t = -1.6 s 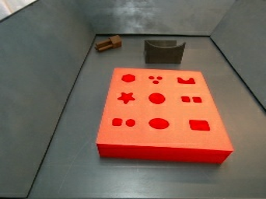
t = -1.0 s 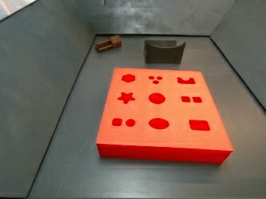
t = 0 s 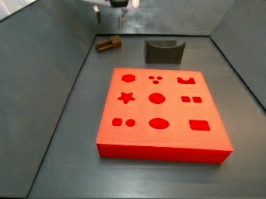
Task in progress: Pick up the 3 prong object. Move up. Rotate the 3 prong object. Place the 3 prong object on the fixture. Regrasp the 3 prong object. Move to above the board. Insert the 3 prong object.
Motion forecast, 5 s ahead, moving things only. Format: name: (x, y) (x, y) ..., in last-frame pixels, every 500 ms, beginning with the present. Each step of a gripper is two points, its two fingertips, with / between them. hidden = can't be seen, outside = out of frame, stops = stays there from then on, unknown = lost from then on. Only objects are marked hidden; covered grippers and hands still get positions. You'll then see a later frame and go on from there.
brown three-prong peg: (109, 43) (109, 43) (109, 43) (109, 43) (110, 45) (111, 46) (111, 46) (111, 42) (111, 32) (109, 22) (107, 22)
gripper: (121, 29)/(101, 24) (120, 36)/(101, 31) (119, 44)/(102, 38) (123, 49)/(107, 42) (121, 46)/(115, 43) (123, 46)/(116, 43) (122, 48)/(115, 45) (122, 42)/(115, 39) (124, 34)/(116, 31) (124, 25)/(116, 22) (122, 26)/(117, 23)

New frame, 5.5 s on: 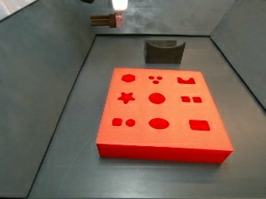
brown three-prong peg: (106, 21) (109, 19) (111, 18) (115, 18) (117, 19) (118, 24) (119, 28) (119, 33) (119, 39) (120, 44) (120, 44)
gripper: (120, 27)/(119, 22) (118, 27)/(121, 22) (117, 26)/(123, 23) (115, 26)/(124, 23) (115, 25)/(125, 24) (114, 25)/(125, 24) (114, 31)/(125, 31) (115, 43)/(124, 43) (110, 50)/(131, 49) (109, 39)/(132, 38) (108, 26)/(132, 25)

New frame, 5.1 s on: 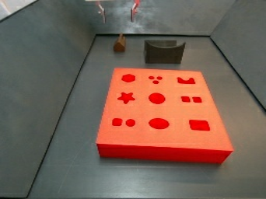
gripper: (108, 23)/(131, 22) (108, 28)/(130, 24) (110, 30)/(127, 23) (113, 31)/(124, 22) (118, 32)/(120, 21) (122, 31)/(116, 22) (126, 31)/(113, 22) (129, 29)/(110, 23) (130, 28)/(108, 25) (131, 27)/(107, 26) (130, 37)/(107, 36)

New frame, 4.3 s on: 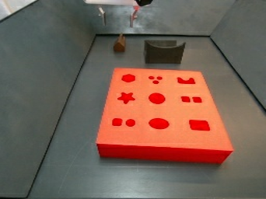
brown three-prong peg: (120, 44) (120, 44) (120, 44) (119, 44) (119, 35) (119, 25) (119, 12) (117, 0) (123, 2) (134, 2) (145, 3)
gripper: (131, 27)/(107, 26) (130, 32)/(107, 31) (130, 44)/(108, 43) (126, 51)/(113, 50) (125, 44)/(115, 43) (125, 32)/(115, 32) (125, 18)/(114, 18) (124, 2)/(113, 2) (131, 7)/(118, 7) (142, 10)/(129, 10) (152, 11)/(139, 10)

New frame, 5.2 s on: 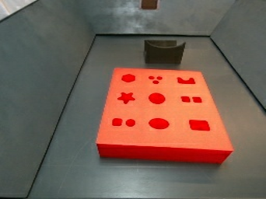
brown three-prong peg: (149, 3) (155, 4) (162, 5) (166, 9) (165, 24) (165, 37) (165, 39) (165, 43) stops
gripper: (157, 9)/(144, 8) (168, 5)/(155, 6) (176, 5)/(163, 6) (176, 5)/(163, 6) (173, 25)/(161, 25) (173, 39)/(161, 39) (178, 41)/(156, 40) (184, 26)/(157, 25) (188, 6)/(159, 5) (192, 2)/outside (190, 3)/outside

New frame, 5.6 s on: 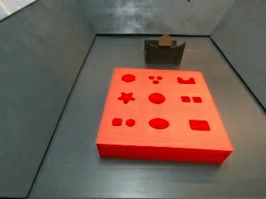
brown three-prong peg: (165, 43) (165, 43) (165, 43) (165, 43) (165, 43) (165, 43) hidden hidden hidden (161, 14) (158, 0)
gripper: (188, 2)/outside outside outside outside (181, 10)/(154, 10) (178, 29)/(152, 29) (176, 41)/(152, 42) (176, 41)/(152, 42) (169, 31)/(158, 31) (168, 10)/(156, 9) outside

